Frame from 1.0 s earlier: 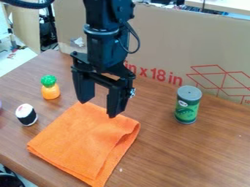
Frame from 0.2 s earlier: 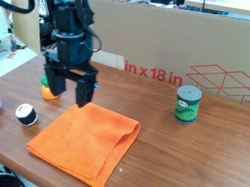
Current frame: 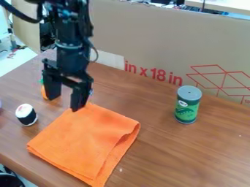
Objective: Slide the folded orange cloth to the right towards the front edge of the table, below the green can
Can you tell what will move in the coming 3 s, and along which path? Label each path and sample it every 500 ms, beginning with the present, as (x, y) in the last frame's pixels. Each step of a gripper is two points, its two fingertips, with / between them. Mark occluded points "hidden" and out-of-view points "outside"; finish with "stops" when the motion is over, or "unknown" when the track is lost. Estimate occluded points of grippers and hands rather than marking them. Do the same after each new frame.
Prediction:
folded orange cloth: (86, 141) (86, 141) (89, 142) (128, 167) (145, 171) (161, 176) (178, 181)
black robot gripper: (52, 99)/(75, 110) (57, 117)/(77, 131) (67, 131)/(84, 146) (100, 148)/(120, 166) (96, 126)/(118, 142) (91, 103)/(116, 118) (87, 80)/(114, 94)

